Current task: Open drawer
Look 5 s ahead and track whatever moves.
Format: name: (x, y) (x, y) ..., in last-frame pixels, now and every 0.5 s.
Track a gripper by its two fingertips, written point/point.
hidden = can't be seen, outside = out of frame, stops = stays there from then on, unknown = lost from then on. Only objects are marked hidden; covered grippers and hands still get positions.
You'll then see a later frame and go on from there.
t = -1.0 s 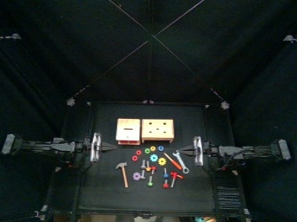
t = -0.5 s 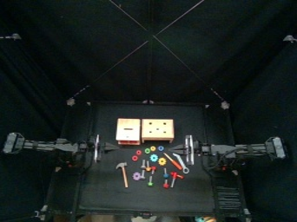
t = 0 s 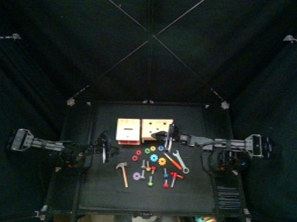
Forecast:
robot's left gripper: (123, 148)/(123, 154) (122, 147)/(126, 152) (122, 144)/(127, 147) (123, 143)/(128, 145) (124, 143)/(130, 144) (124, 142)/(131, 143) (125, 142)/(132, 142) (127, 141)/(132, 141) (127, 143)/(132, 143) (127, 148)/(132, 148) (127, 152)/(132, 152)
robot's right gripper: (153, 134)/(153, 134) (140, 129)/(140, 128) (131, 125)/(131, 125) stops

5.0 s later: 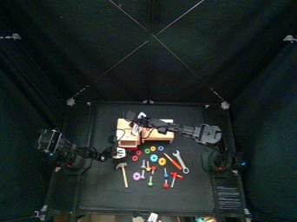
wooden drawer with red front: (128, 139) (128, 141) (128, 143) stops
robot's left gripper: (127, 152)/(132, 152) (127, 154)/(132, 155) (126, 157)/(131, 157) (126, 158)/(131, 159) (125, 158)/(131, 159) (127, 156)/(132, 158) (123, 154)/(128, 156) (121, 155)/(124, 159) (117, 146)/(119, 152) (116, 137)/(119, 143) (116, 137)/(119, 143)
robot's right gripper: (129, 125)/(130, 125) (129, 125)/(130, 125) (130, 125)/(130, 125) (130, 125)/(130, 125) (129, 125)/(129, 125) (129, 125)/(129, 125) (127, 129)/(127, 129) (130, 137)/(130, 137) (139, 148)/(139, 148) (140, 150)/(140, 150) (137, 151)/(137, 150)

